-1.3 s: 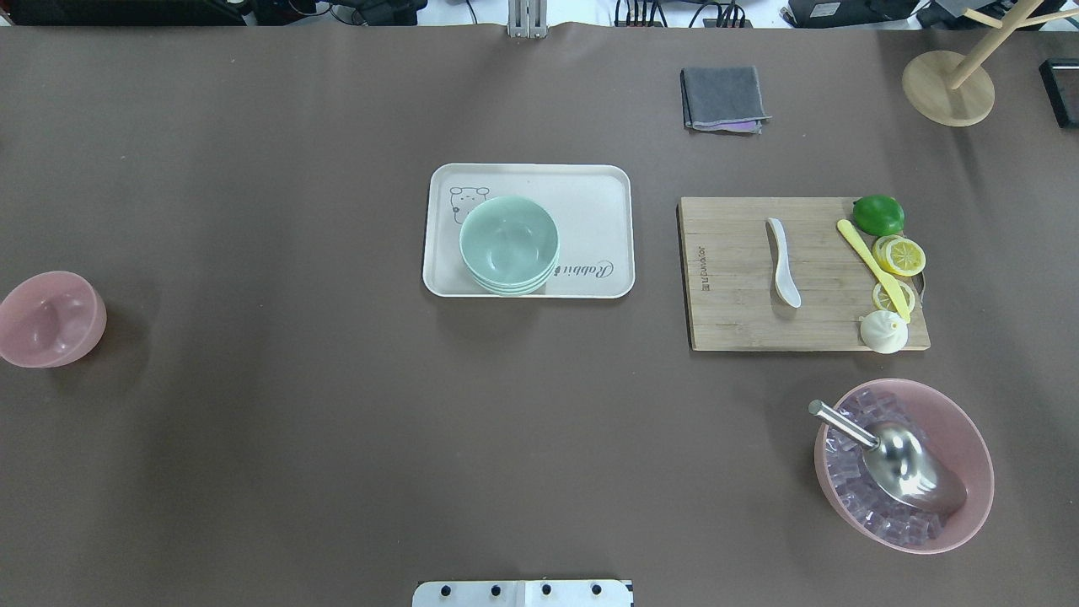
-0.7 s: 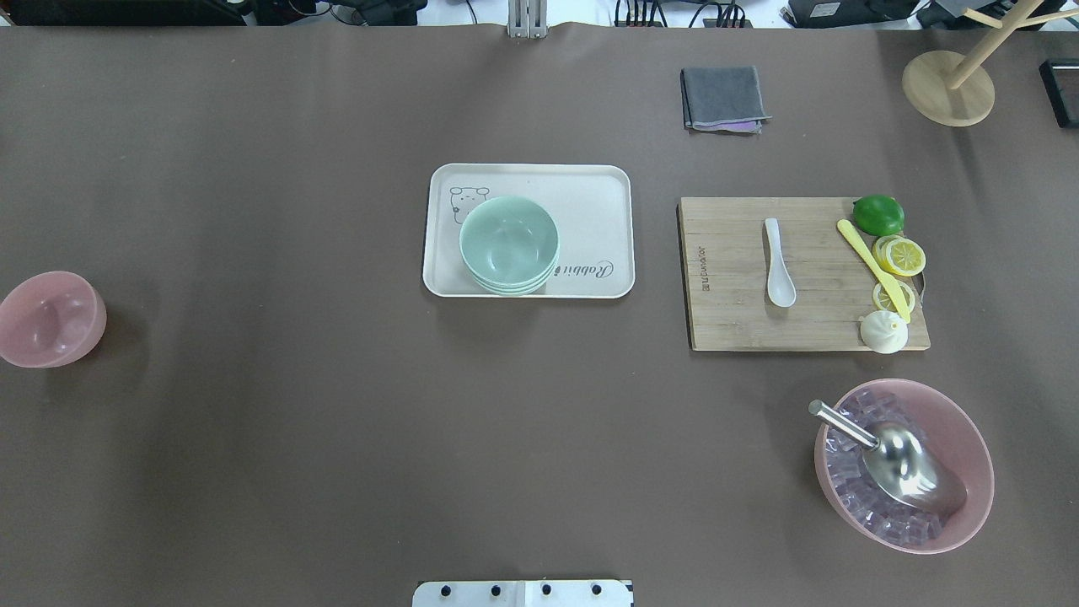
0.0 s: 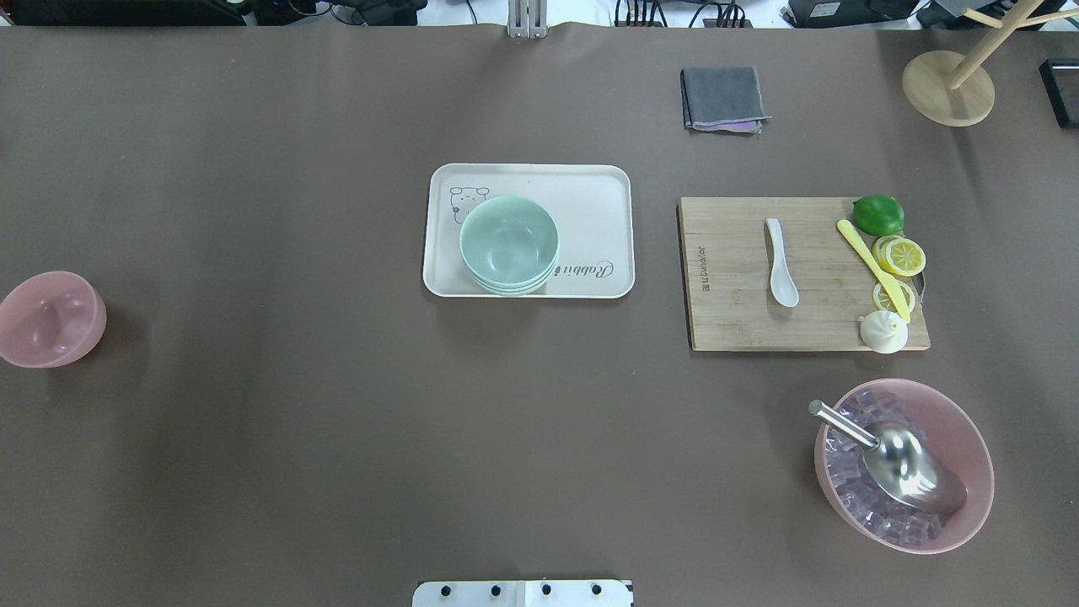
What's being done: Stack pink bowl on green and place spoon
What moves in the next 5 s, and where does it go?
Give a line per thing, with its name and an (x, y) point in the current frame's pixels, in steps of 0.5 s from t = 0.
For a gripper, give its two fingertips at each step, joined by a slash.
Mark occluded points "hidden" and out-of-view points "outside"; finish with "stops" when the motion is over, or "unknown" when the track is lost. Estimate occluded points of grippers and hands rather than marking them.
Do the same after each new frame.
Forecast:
small pink bowl: (51, 319) (51, 319) (51, 319) (51, 319) (51, 319) (68, 303) (180, 231) (360, 186) (480, 215) (518, 221) (507, 234)
robot's left gripper: outside outside outside outside outside/(20, 306) (8, 306)/(20, 309) (116, 211)/(118, 212) (317, 182)/(320, 182) (442, 225)/(445, 225) (469, 220)/(472, 220) (445, 210)/(467, 213)
robot's right gripper: outside outside outside outside (1024, 225)/(1077, 203) (991, 232)/(1044, 212) (917, 241)/(968, 220) (810, 276)/(861, 258) (774, 252)/(827, 235) stops

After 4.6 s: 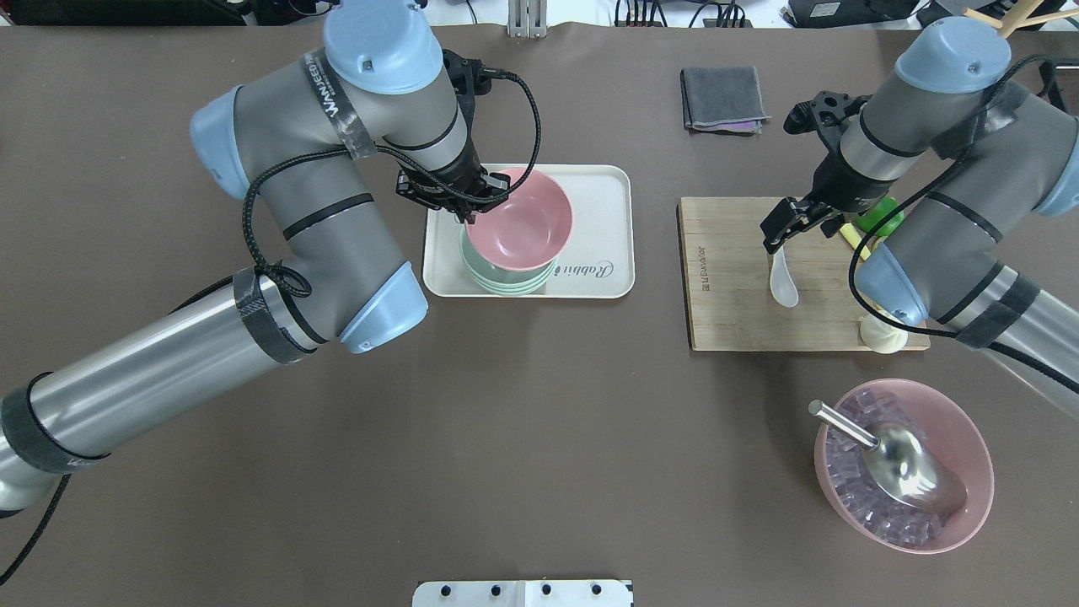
white ceramic spoon: (782, 266) (782, 266) (782, 266) (768, 264) (706, 237) (608, 220) (539, 230) (533, 248) stops
robot's left gripper: (467, 218)/(470, 218) (437, 209)/(469, 213) (404, 207)/(470, 215) (399, 206)/(465, 214) (339, 203)/(404, 217) (199, 177)/(261, 201) (158, 167)/(220, 194) (145, 171)/(207, 197) (29, 173)/(90, 198) outside outside
robot's right gripper: (768, 248)/(821, 232) (768, 253)/(821, 237) (758, 256)/(807, 243) (760, 254)/(777, 250) (737, 227)/(741, 227) (603, 192)/(607, 193) (512, 195)/(520, 197) (564, 165)/(603, 174) (859, 151)/(916, 144) (1049, 200)/outside (1072, 204)/outside

